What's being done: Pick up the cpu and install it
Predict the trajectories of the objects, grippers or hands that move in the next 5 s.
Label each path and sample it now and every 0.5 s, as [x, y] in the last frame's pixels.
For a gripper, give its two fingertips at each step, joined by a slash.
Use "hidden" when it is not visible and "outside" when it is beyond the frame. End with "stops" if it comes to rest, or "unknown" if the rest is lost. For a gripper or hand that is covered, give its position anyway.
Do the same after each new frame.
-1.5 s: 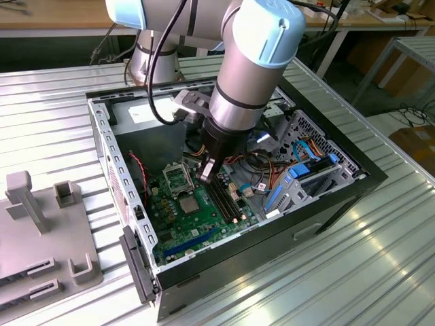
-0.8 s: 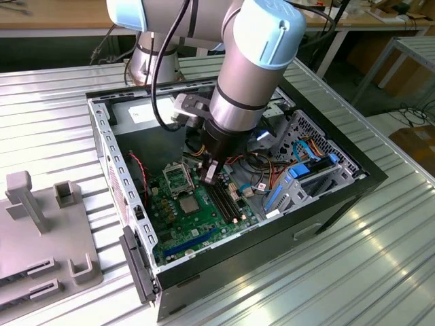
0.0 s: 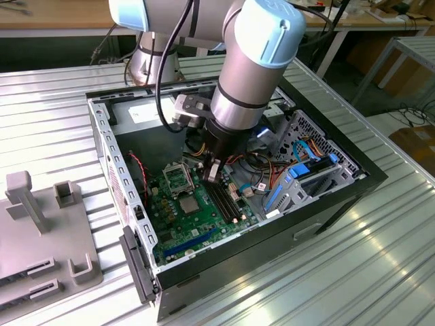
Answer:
gripper: [205, 182]/[205, 183] [204, 179]/[204, 180] [203, 179]/[203, 179] [203, 179]/[203, 180] [203, 179]/[203, 180] [203, 179]/[203, 180] [204, 179]/[204, 179] [205, 177]/[205, 177] [204, 174]/[204, 175] stops

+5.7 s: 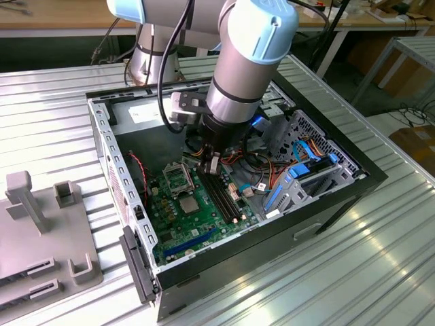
gripper: [203, 173]/[203, 173] [204, 172]/[204, 172] [202, 169]/[202, 169] [202, 168]/[202, 168] [201, 167]/[201, 168] [200, 167]/[200, 167] [197, 162]/[197, 162] stops

